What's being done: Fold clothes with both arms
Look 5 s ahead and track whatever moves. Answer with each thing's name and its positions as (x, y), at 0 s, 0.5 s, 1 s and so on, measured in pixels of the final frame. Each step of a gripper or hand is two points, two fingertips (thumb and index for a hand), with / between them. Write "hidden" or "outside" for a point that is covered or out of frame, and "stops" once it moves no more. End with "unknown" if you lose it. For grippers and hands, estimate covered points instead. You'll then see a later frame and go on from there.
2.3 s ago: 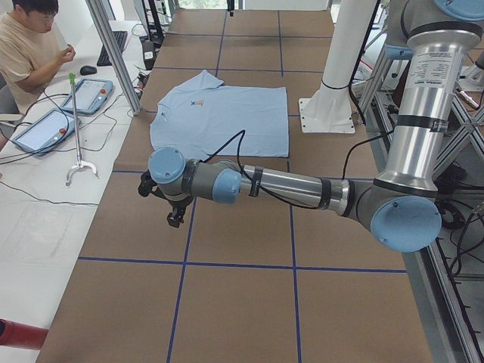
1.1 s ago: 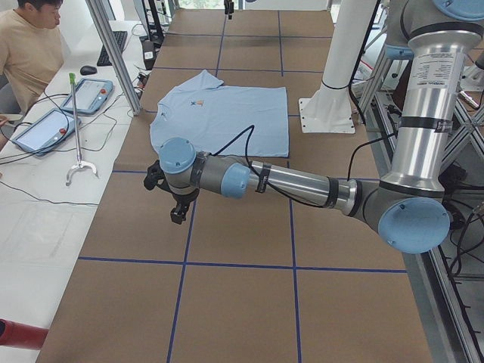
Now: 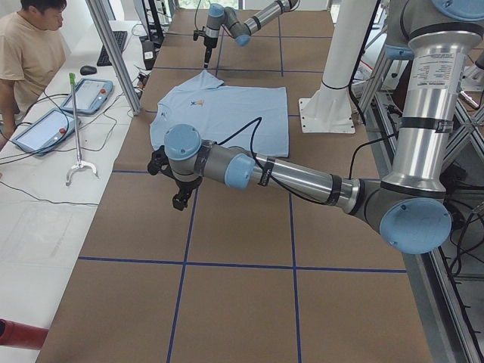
hand on the left: (11, 136)/(5, 144) (11, 136)/(5, 144) (11, 136)/(5, 144) (12, 136)/(5, 144) (14, 134)/(8, 141) (18, 129)/(13, 136) (21, 126)/(17, 132) stops
hand on the right: outside outside outside outside outside outside (64, 49)/(69, 51) (79, 45)/(85, 45) (94, 41)/(100, 39) (103, 38)/(110, 35) (103, 38)/(110, 35)
robot's left gripper: (185, 205)/(198, 182) (185, 205)/(199, 182) (186, 205)/(199, 182) (187, 203)/(200, 180) (191, 201)/(204, 178) (191, 201)/(204, 178) (182, 190)/(194, 171) (176, 179)/(183, 161) stops
robot's right gripper: (206, 70)/(208, 64) (203, 75)/(206, 70) (204, 75)/(205, 73) (200, 77)/(200, 77) (194, 92)/(194, 92) (193, 100)/(195, 99) (204, 97)/(209, 94) (225, 75)/(228, 75) (230, 70)/(233, 70) stops

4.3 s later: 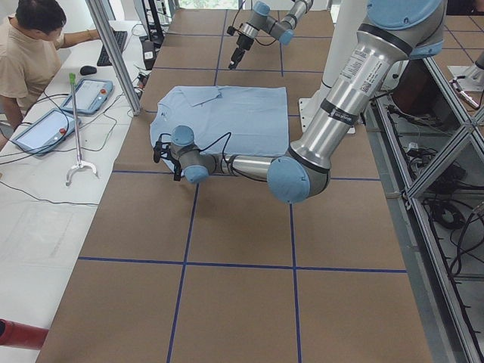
hand on the right: (103, 38)/(110, 35) (103, 38)/(110, 35) (103, 38)/(110, 35) (103, 38)/(110, 35) (103, 38)/(110, 35) (103, 38)/(110, 35) (103, 39)/(109, 36) (101, 44)/(108, 43) (100, 50)/(107, 49) (99, 53)/(106, 53) (71, 53)/(75, 57)
robot's left gripper: (178, 177)/(180, 161) (179, 177)/(180, 163) (179, 178)/(181, 164) (180, 177)/(181, 166) (180, 171)/(180, 171) (180, 167)/(180, 167) (178, 141)/(178, 141) (185, 122)/(185, 122) (187, 119)/(187, 118) (202, 114)/(201, 104) (215, 114)/(214, 104)
robot's right gripper: (231, 71)/(234, 70) (231, 71)/(235, 71) (232, 72)/(235, 72) (232, 73)/(236, 72) (233, 74)/(236, 72) (233, 74)/(236, 73) (233, 74)/(236, 72) (233, 74)/(237, 72) (233, 75)/(237, 73) (241, 82)/(245, 80) (268, 95)/(272, 91)

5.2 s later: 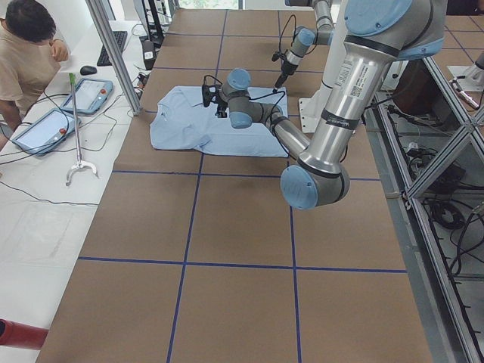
hand on the left: (21, 126)/(18, 132) (21, 126)/(18, 132) (21, 126)/(18, 132) (21, 125)/(18, 132) (21, 125)/(19, 132) (21, 122)/(20, 129) (22, 118)/(21, 123) stops
hand on the right: (54, 53)/(57, 60) (68, 53)/(73, 57) (82, 52)/(89, 53) (92, 53)/(100, 51) (72, 57)/(79, 56) (48, 60)/(54, 61) (21, 57)/(23, 58) (10, 46)/(3, 43) stops
robot's left gripper: (216, 115)/(215, 104) (217, 116)/(216, 105) (218, 116)/(217, 105) (218, 115)/(216, 104) (219, 114)/(218, 103) (252, 127)/(249, 115) (279, 152)/(274, 142) (289, 159)/(284, 150) (290, 160)/(285, 151) (290, 160)/(287, 153) (288, 154)/(288, 154)
robot's right gripper: (273, 94)/(278, 90) (280, 93)/(284, 88) (282, 93)/(286, 88) (284, 92)/(285, 90) (285, 91)/(285, 91) stops

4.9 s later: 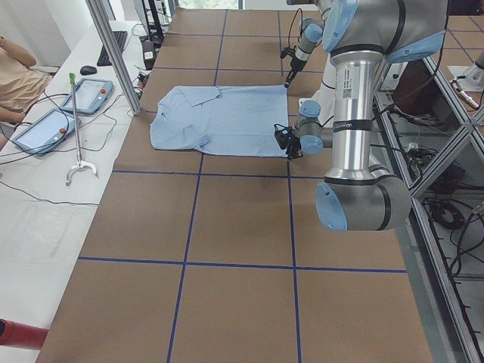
light blue t-shirt: (221, 121) (223, 119) (226, 117) (228, 116) (221, 117) (214, 118) (204, 118) stops
hand on the right: (8, 45)/(2, 41) (8, 49)/(2, 44) (9, 52)/(2, 47) (9, 55)/(2, 50) (9, 58)/(2, 59) (9, 61)/(2, 64) (9, 61)/(2, 64) (9, 60)/(2, 63) (9, 59)/(2, 62) (9, 58)/(2, 61) (8, 55)/(2, 57)
robot's left gripper: (288, 156)/(288, 155) (287, 146)/(287, 145) (296, 134)/(296, 134) (296, 122)/(296, 122) (264, 114)/(264, 114) (220, 116)/(220, 116) (197, 117)/(197, 117) (182, 124)/(182, 124) (174, 130)/(174, 130) (172, 139)/(171, 137) (169, 141)/(169, 136)
robot's right gripper: (286, 89)/(286, 88) (286, 88)/(286, 88) (291, 82)/(291, 82) (289, 76)/(289, 76) (266, 71)/(266, 71) (232, 71)/(232, 71) (212, 75)/(212, 75) (198, 74)/(198, 73) (190, 74)/(190, 74) (187, 78)/(188, 77) (187, 80)/(194, 77)

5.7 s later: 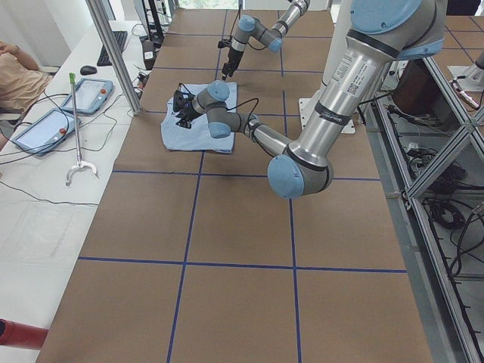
light blue t-shirt: (201, 119) (201, 119) (202, 119) (202, 118) (216, 113) (240, 104) (257, 97) stops
robot's left gripper: (178, 125)/(178, 118) (178, 125)/(178, 118) (178, 125)/(178, 118) (177, 123)/(178, 116) (178, 121)/(178, 114) (180, 119)/(180, 112) (193, 113)/(192, 106) (226, 126)/(224, 116) (244, 129)/(241, 120) (250, 131)/(247, 123) (255, 132)/(252, 124)
robot's right gripper: (226, 82)/(232, 79) (231, 86)/(236, 82) (233, 87)/(237, 84) (236, 86)/(236, 86) (246, 76)/(246, 76) (282, 59)/(282, 59) (300, 64)/(301, 63) (277, 67)/(283, 62) (258, 69)/(265, 65) (254, 71)/(262, 67) (253, 71)/(261, 68)

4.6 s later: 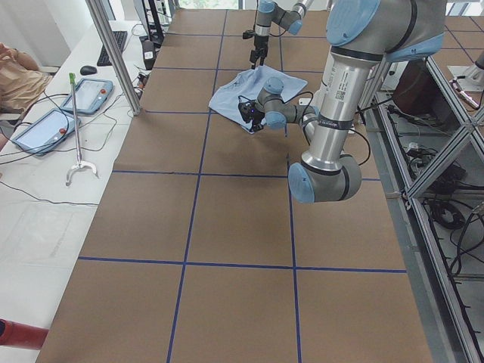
light blue t-shirt: (256, 97) (256, 97) (256, 97) (256, 97) (249, 102) (238, 107) (225, 113) (221, 115) stops
robot's left gripper: (251, 131)/(248, 124) (256, 132)/(253, 125) (257, 134)/(254, 127) (255, 131)/(254, 130) (239, 129)/(239, 129) (201, 127)/(201, 127) (173, 125)/(173, 125) (184, 128)/(184, 115) (191, 129)/(190, 116) stops
robot's right gripper: (254, 71)/(261, 68) (253, 72)/(261, 68) (252, 72)/(259, 69) (251, 72)/(259, 69) (251, 72)/(259, 69) (250, 72)/(258, 69) (247, 73)/(255, 70) (244, 80)/(251, 77) (247, 96)/(253, 92) (250, 97)/(257, 92) (258, 100)/(265, 94)

